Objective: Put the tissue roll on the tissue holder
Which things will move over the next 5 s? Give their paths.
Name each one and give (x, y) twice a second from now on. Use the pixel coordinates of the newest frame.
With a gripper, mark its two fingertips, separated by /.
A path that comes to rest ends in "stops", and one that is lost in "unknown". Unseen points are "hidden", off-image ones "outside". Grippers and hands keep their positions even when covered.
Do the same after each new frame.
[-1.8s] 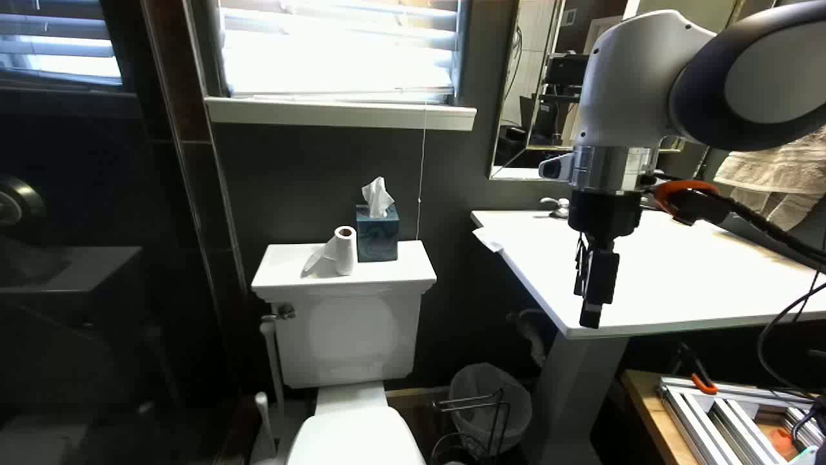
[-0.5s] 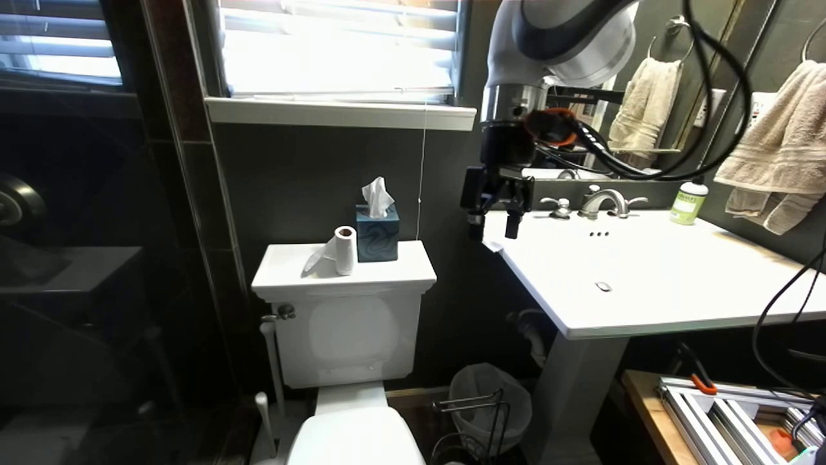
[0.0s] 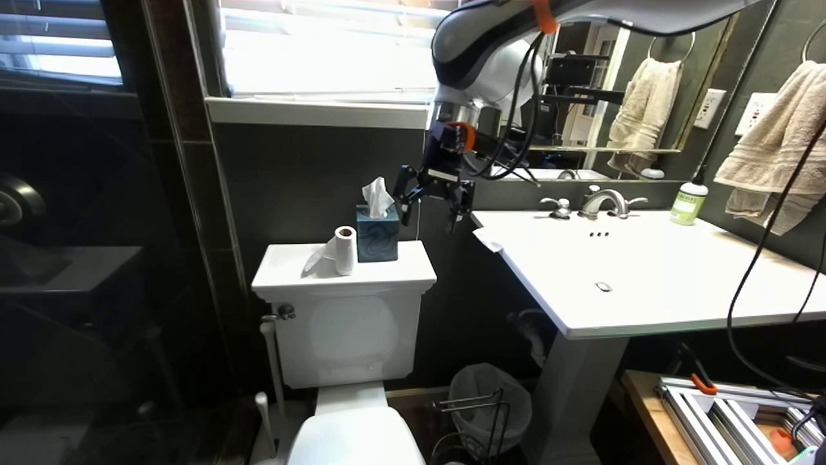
white toilet paper roll: (345, 251) (345, 251) (345, 251) (345, 251) (345, 251) (345, 251) (345, 251) (336, 249) (356, 262) (379, 275) (392, 289)
gripper: (449, 232)/(408, 226) (410, 234)/(372, 224) (400, 226)/(364, 214) (386, 225)/(353, 213) (380, 230)/(349, 221) (371, 234)/(348, 228) (362, 234)/(353, 232) (357, 231)/(355, 230) (367, 220)/(365, 220) (381, 240)/(378, 241) (390, 263)/(388, 265)

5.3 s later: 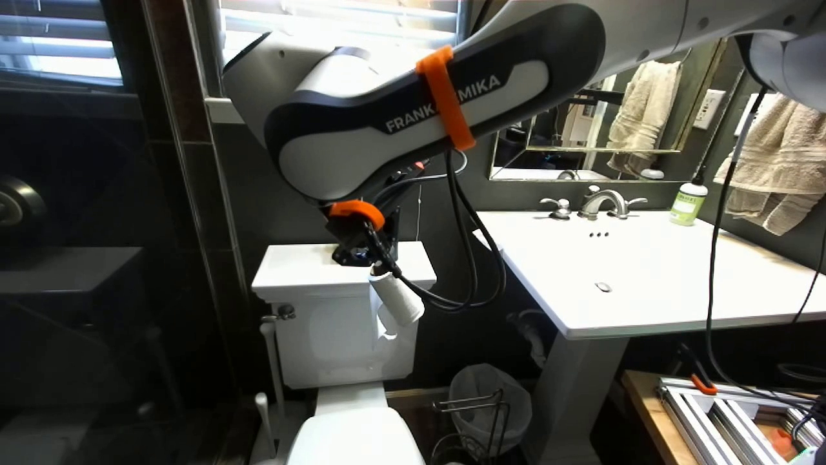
white toilet paper roll: (398, 296) (400, 326) (394, 375) (396, 386) (406, 397) (414, 402) (419, 402) (425, 405) (431, 410) (444, 413) (454, 412)
gripper: (391, 262)/(389, 264) (389, 298)/(387, 301) (379, 348)/(378, 350) (376, 374)/(375, 377) (383, 386)/(382, 388) (391, 386)/(389, 388) (395, 383)/(394, 385) (402, 383)/(401, 385) (411, 387)/(411, 389) (424, 390)/(423, 392) (433, 395)/(433, 397)

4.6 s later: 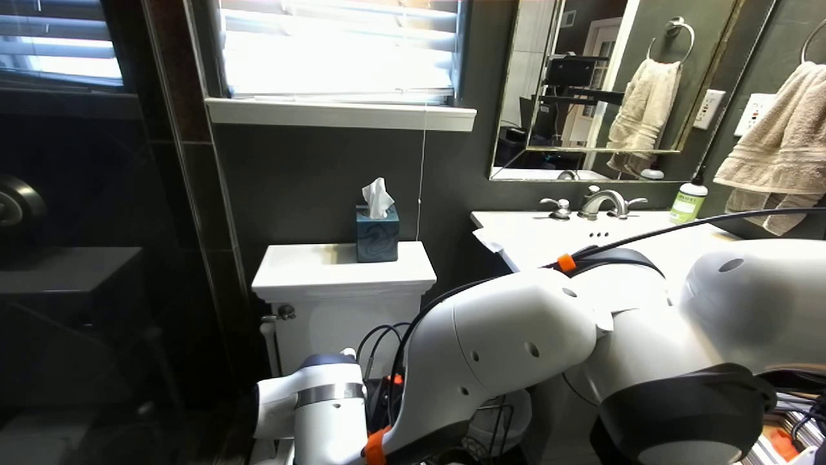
white toilet paper roll: (447, 413) (456, 411) (465, 410) (471, 408) (466, 410) (462, 411) (461, 412) (459, 413) stops
gripper: (426, 391)/(426, 393) (434, 396)/(434, 398) (446, 397)/(446, 400) (454, 389)/(453, 402) (452, 369)/(449, 403) (443, 361)/(439, 402) (443, 362)/(438, 403) (441, 366)/(434, 406) (428, 392)/(414, 433) (397, 379)/(379, 417) (383, 365)/(367, 402)

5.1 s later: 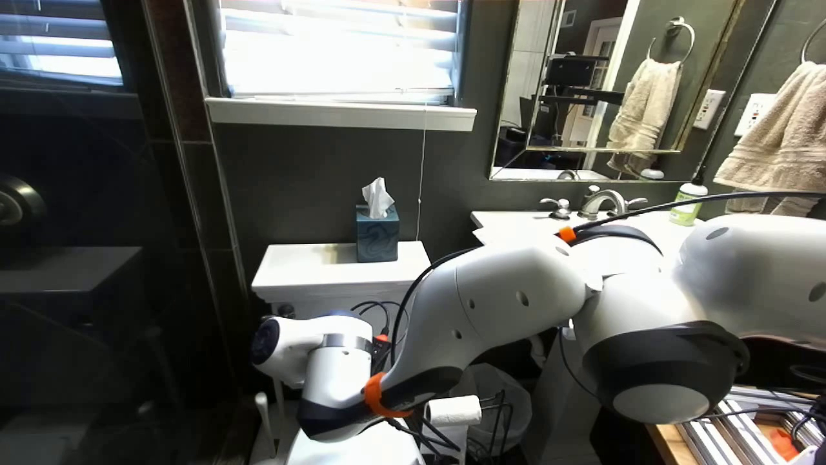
gripper: (381, 363)/(368, 402) (351, 381)/(348, 407) (356, 417)/(356, 420) (391, 416)/(391, 416) (414, 417)/(414, 417) (436, 422)/(436, 422) (450, 424)/(450, 424) (458, 423)/(458, 423) (456, 423)/(456, 423) (455, 431)/(455, 431) (484, 424)/(484, 424)

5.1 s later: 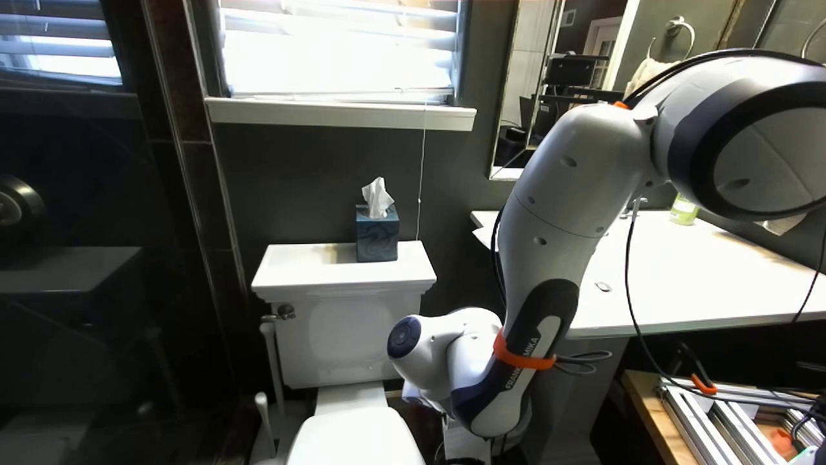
gripper: (485, 423)/(486, 423) (489, 418)/(490, 418) (476, 401)/(476, 401) (457, 380)/(457, 380) (439, 386)/(439, 386) (435, 394)/(436, 394) (433, 397)/(433, 398) (435, 400)/(435, 400) (436, 396)/(436, 396) (431, 390)/(431, 391) (428, 390)/(428, 390)

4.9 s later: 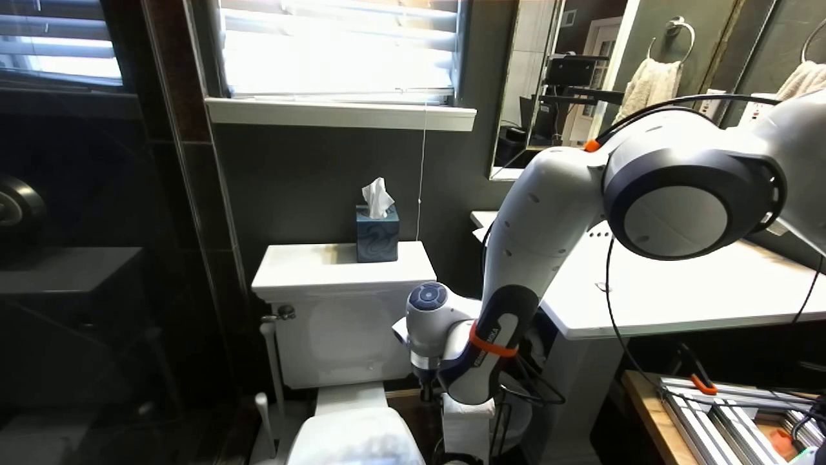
gripper: (428, 390)/(428, 390) (437, 386)/(437, 386) (445, 385)/(445, 385) (445, 393)/(445, 393) (456, 397)/(456, 397) (460, 395)/(460, 395) (456, 404)/(456, 404) (456, 410)/(456, 411) (459, 404)/(459, 404) (462, 397)/(462, 398) (453, 402)/(453, 402)

